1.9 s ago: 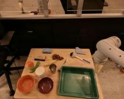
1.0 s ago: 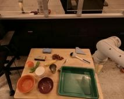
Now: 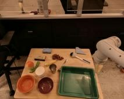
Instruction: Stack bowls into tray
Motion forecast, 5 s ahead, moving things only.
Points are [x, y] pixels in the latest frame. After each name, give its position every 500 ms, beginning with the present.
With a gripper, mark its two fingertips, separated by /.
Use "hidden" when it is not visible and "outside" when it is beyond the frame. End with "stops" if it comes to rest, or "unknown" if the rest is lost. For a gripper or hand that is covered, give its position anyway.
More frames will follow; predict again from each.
robot's right gripper: [96, 72]/[93, 58] [93, 72]/[91, 58] [85, 71]/[82, 57] [76, 70]/[73, 56] [70, 70]/[68, 56] [69, 70]/[67, 57] [68, 71]/[66, 57] [57, 71]/[56, 57] [47, 71]/[46, 57] [39, 71]/[38, 58] [37, 71]/[35, 58]

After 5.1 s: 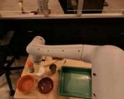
robot's right gripper: [36, 71]/[35, 58] [36, 72]/[35, 58] [29, 72]/[32, 59] [24, 74]/[27, 61] [24, 75]/[28, 62] [25, 74]/[30, 60] [25, 76]/[31, 64] [26, 77]/[32, 65] [27, 79]/[33, 67] [28, 81]/[34, 70] [28, 80]/[33, 72]

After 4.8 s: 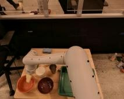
orange bowl: [26, 84] [27, 83] [26, 82] [25, 80] [27, 79] [30, 79] [35, 80] [39, 81] [42, 82] [44, 83] [45, 83]
robot's right gripper: [28, 81]/[34, 70] [29, 78]/[31, 74] [29, 75]/[29, 74] [27, 72]/[27, 72] [28, 70]/[29, 70] [33, 71]/[33, 70] [37, 71]/[38, 71] [42, 72]/[43, 72] [46, 74]/[47, 73] [48, 75]/[49, 74] [49, 76]/[49, 75]

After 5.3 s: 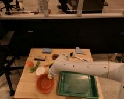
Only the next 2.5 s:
robot's right gripper: [49, 76]/[49, 75] [49, 76]/[50, 75] [49, 76]/[50, 75] [48, 77]/[50, 74] [46, 81]/[52, 71] [45, 82]/[53, 70]

